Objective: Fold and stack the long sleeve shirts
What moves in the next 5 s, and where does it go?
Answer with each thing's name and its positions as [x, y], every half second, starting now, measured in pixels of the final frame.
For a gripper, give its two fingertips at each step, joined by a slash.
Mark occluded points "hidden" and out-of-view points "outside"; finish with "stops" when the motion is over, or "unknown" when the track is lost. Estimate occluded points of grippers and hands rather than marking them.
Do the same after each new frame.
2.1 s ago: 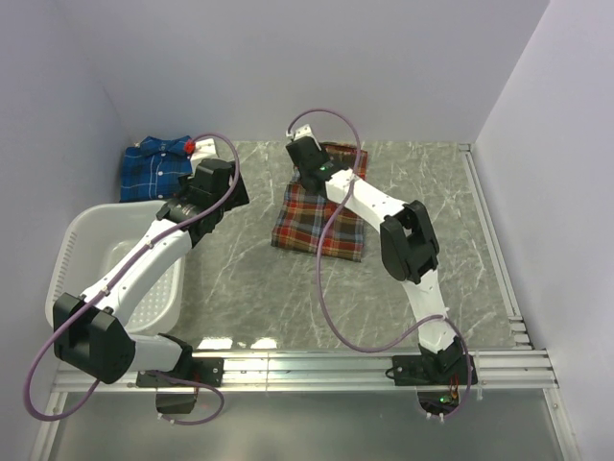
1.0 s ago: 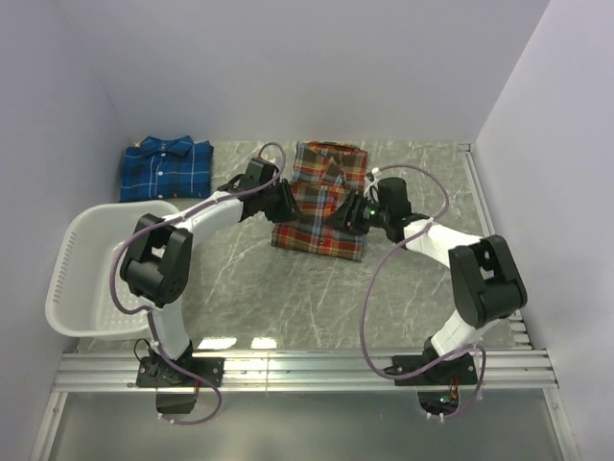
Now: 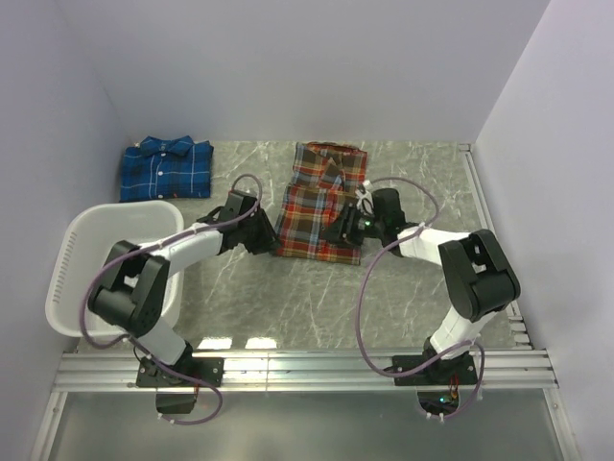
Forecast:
red plaid shirt: [324, 204] [323, 205] [323, 205] [323, 206] [322, 206] [322, 206] [318, 205] [317, 205] [316, 207] [318, 221] [318, 224]
robot's left gripper: [275, 248]/[282, 245] [282, 242]/[286, 240] [281, 243]/[283, 242] [280, 244]/[282, 243] [274, 233]/[286, 225] [299, 197]/[305, 194] [286, 199]/[297, 192] [268, 206]/[282, 199] [281, 255]/[286, 253] [300, 274]/[326, 277] [276, 201]/[296, 196]
robot's right gripper: [319, 236]/[325, 240] [299, 241]/[304, 245] [308, 242]/[314, 246] [334, 249]/[339, 255] [350, 233]/[355, 238] [344, 195]/[347, 201] [357, 196]/[360, 203] [313, 216]/[321, 219] [333, 252]/[343, 254] [373, 229]/[383, 232] [332, 259]/[342, 262]

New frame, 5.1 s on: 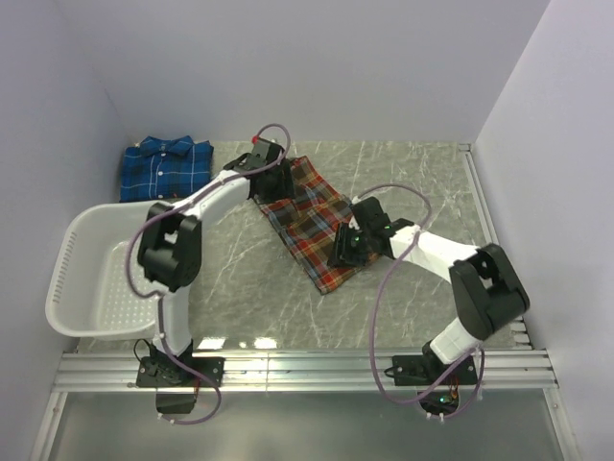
red plaid shirt: [318, 224] [317, 223] [312, 232] [309, 233] [307, 233] [306, 232] stops
robot's left gripper: [276, 201]/[295, 197] [266, 220]/[279, 214] [258, 250]/[279, 240] [318, 238]/[331, 240] [314, 269]/[320, 271] [333, 250]/[353, 261] [361, 266]/[378, 285] [368, 269]/[377, 278] [370, 271]/[370, 271] [369, 268]/[369, 268] [370, 261]/[373, 263]
robot's right gripper: [329, 263]/[340, 265] [349, 259]/[359, 261] [374, 244]/[385, 247] [381, 242]/[398, 255] [380, 246]/[395, 259] [389, 241]/[411, 259] [409, 236]/[429, 259] [404, 241]/[423, 264] [385, 238]/[398, 260] [366, 223]/[375, 242] [359, 236]/[361, 239]

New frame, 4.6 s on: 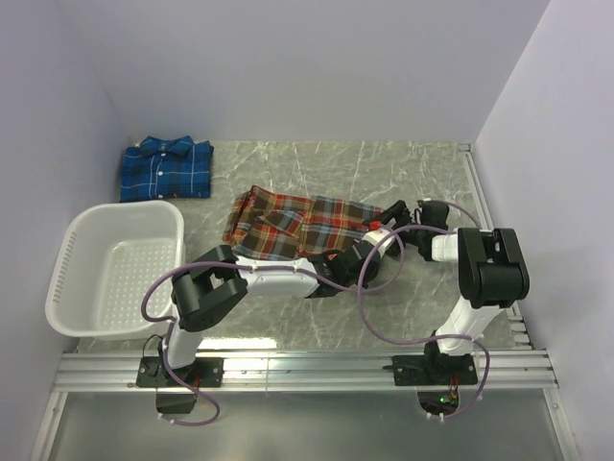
red plaid shirt: [302, 230] [303, 230] [330, 220] [345, 223] [345, 229] [348, 229] [339, 226] [334, 223] [332, 225] [330, 232] [328, 238]
robot's left gripper: [370, 268]/[370, 268] [367, 259]/[374, 263] [339, 244]/[360, 251] [280, 214]/[296, 209] [283, 238]/[292, 232] [287, 246]/[289, 244] [292, 246]/[294, 244] stops
robot's right gripper: [364, 223]/[372, 241] [360, 237]/[361, 238] [376, 203]/[379, 204] [392, 194]/[395, 194] [388, 197]/[391, 195] [385, 194]/[388, 192] [364, 200]/[366, 197] [346, 206]/[348, 203] [332, 219]/[338, 213] [318, 227]/[328, 220] [307, 227]/[320, 222]

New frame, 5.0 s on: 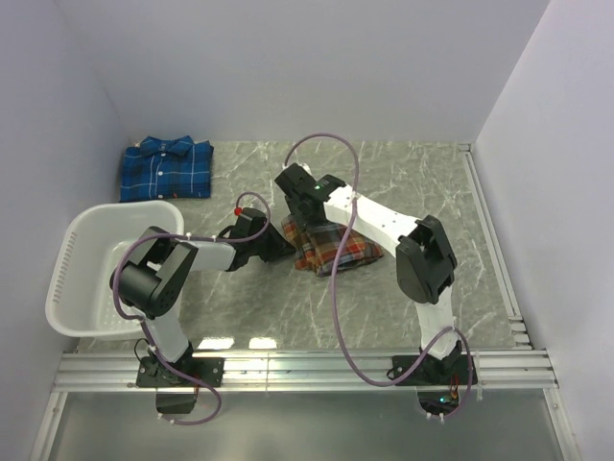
red plaid shirt: [328, 238] [329, 237] [329, 236] [329, 236] [328, 236] [327, 236] [326, 233] [324, 229] stops
robot's left gripper: [292, 251]/[294, 249] [292, 251]/[295, 248] [291, 251]/[294, 249] [283, 227]/[296, 219] [282, 217]/[293, 212] [289, 213]/[293, 212] [294, 204]/[294, 204] [294, 194]/[294, 194] [283, 171]/[300, 169] [311, 213]/[326, 213] [304, 261]/[310, 261]
robot's right gripper: [307, 227]/[320, 222] [306, 240]/[311, 239] [300, 231]/[306, 231] [318, 228]/[328, 228] [319, 256]/[327, 256] [316, 257]/[323, 257] [312, 266]/[319, 266] [308, 276]/[313, 276] [320, 239]/[327, 239] [335, 240]/[340, 243] [337, 254]/[341, 258]

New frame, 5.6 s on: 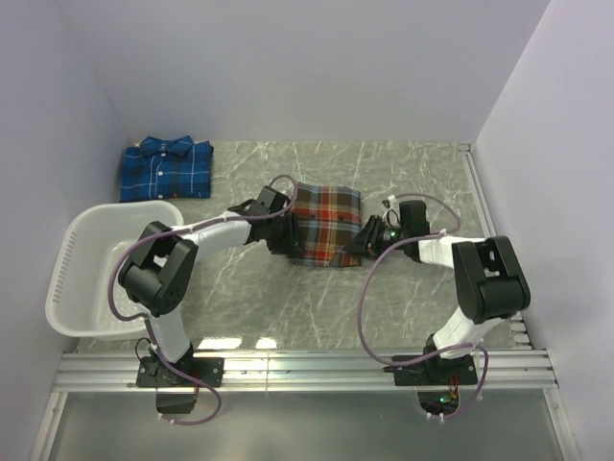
robot's left gripper: [293, 252]/[304, 250] [308, 203]/[319, 200] [305, 209]/[318, 204] [288, 214]/[307, 207] [289, 206]/[306, 204] [261, 189]/[281, 183] [277, 235]/[294, 229] [268, 204]/[286, 199] [259, 202]/[279, 197] [280, 218]/[300, 218] [339, 233]/[355, 244]
robot's right gripper: [344, 248]/[347, 251] [339, 217]/[342, 221] [346, 223]/[350, 227] [350, 247]/[356, 249] [282, 266]/[288, 266] [345, 219]/[350, 223] [364, 213]/[369, 217] [346, 248]/[351, 252] [340, 242]/[343, 246] [349, 233]/[352, 237] [354, 193]/[357, 197]

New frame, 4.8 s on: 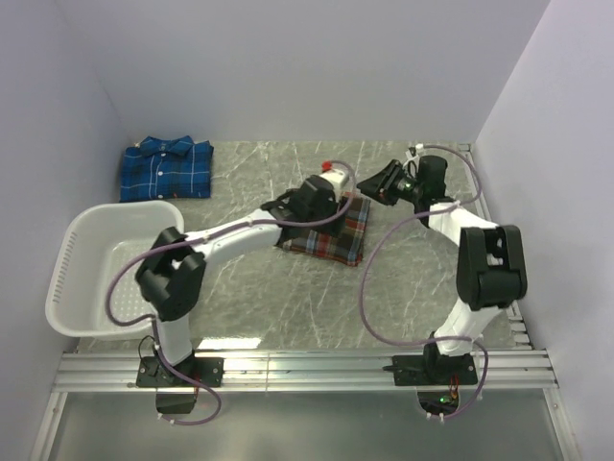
robot's left gripper: [326, 219]/[344, 226] [341, 253]/[354, 266] [317, 253]/[333, 268] [326, 259]/[342, 277] [326, 261]/[340, 279] [330, 264]/[331, 266] [328, 263]/[328, 263] [327, 258]/[327, 258] [329, 258]/[329, 258] [338, 257]/[338, 257] [316, 245]/[340, 251]
robot's right gripper: [357, 186]/[360, 190] [363, 205]/[366, 210] [377, 194]/[387, 205] [393, 209]/[414, 223] [384, 239]/[404, 254] [373, 240]/[388, 257] [354, 232]/[364, 251] [349, 228]/[356, 249] [335, 224]/[341, 245] [329, 224]/[332, 235] [337, 228]/[337, 228]

